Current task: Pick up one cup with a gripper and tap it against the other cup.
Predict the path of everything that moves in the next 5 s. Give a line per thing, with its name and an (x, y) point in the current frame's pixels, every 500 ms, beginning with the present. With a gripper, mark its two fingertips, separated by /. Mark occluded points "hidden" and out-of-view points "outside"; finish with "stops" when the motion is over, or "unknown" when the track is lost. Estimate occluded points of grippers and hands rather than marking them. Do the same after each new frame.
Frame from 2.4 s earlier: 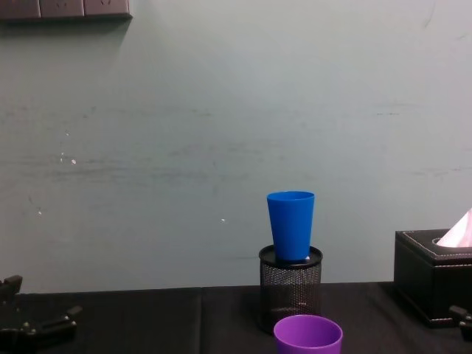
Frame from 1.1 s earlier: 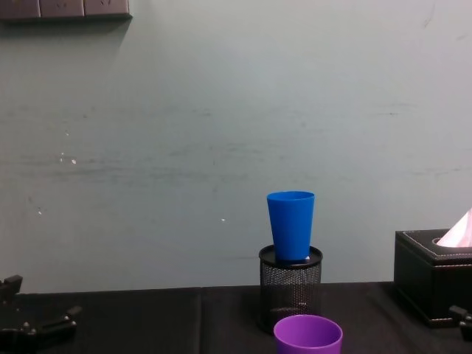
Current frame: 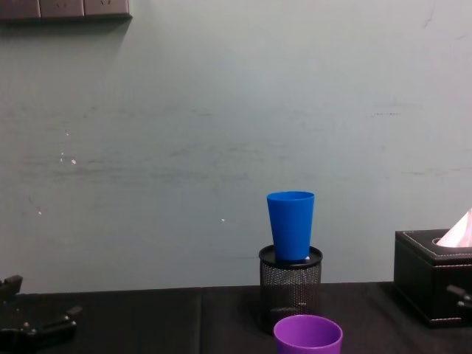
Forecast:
robot's right gripper: (451, 294)/outside (417, 310)/(457, 273) outside/(397, 314) outside/(360, 328) outside/(338, 328) outside/(318, 321) (276, 353)/(303, 316) outside/(303, 318) (276, 353)/(303, 318) (278, 349)/(299, 321) (277, 349)/(298, 321)

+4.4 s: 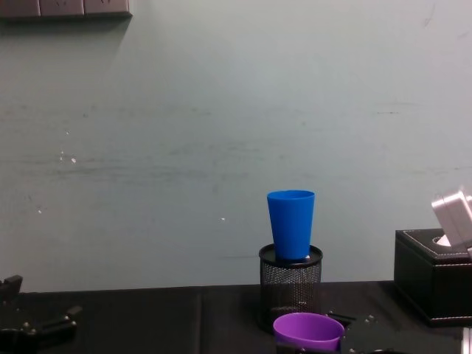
purple plastic cup: (308, 352) (305, 350) (301, 325) (297, 288) (296, 262) (296, 251) stops
robot's right gripper: (278, 350)/(300, 321) (278, 349)/(299, 322) (272, 323)/(291, 294) (267, 271)/(287, 246) (267, 240)/(287, 218) (267, 233)/(287, 213) stops

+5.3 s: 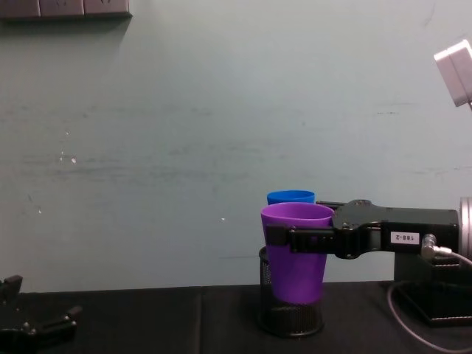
purple plastic cup: (296, 251) (296, 252) (297, 245) (297, 237) (295, 232) (294, 223) (292, 219) (291, 215) stops
robot's right gripper: (267, 233)/(287, 213) (267, 235)/(287, 215) (275, 226)/(295, 210) (272, 220)/(293, 208) (271, 216)/(293, 204) (269, 207)/(291, 195) (267, 199)/(289, 188) stops

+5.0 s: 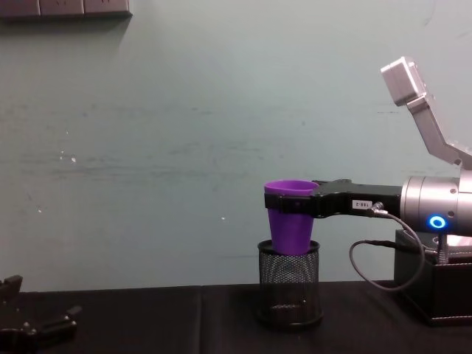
purple plastic cup: (291, 215) (291, 215) (291, 215) (291, 215) (291, 223) (292, 233) (294, 248) (304, 284) (314, 320) (317, 336) (317, 347)
robot's right gripper: (267, 199)/(289, 188) (267, 199)/(289, 188) (267, 199)/(289, 188) (267, 199)/(289, 188) (266, 200)/(288, 189) (262, 218)/(283, 204) (265, 227)/(286, 209) (280, 267)/(300, 243) (286, 312)/(304, 279) (287, 339)/(305, 304) (289, 353)/(307, 319)

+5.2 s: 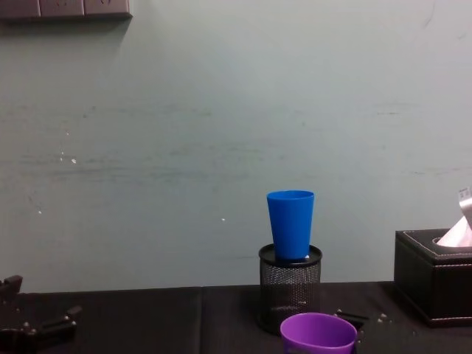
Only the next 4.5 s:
robot's right gripper: outside/(306, 322) outside/(308, 332) outside/(310, 329) outside/(312, 326) (282, 330)/(310, 288) (340, 266)/(387, 240) (381, 280)/(435, 265) stops

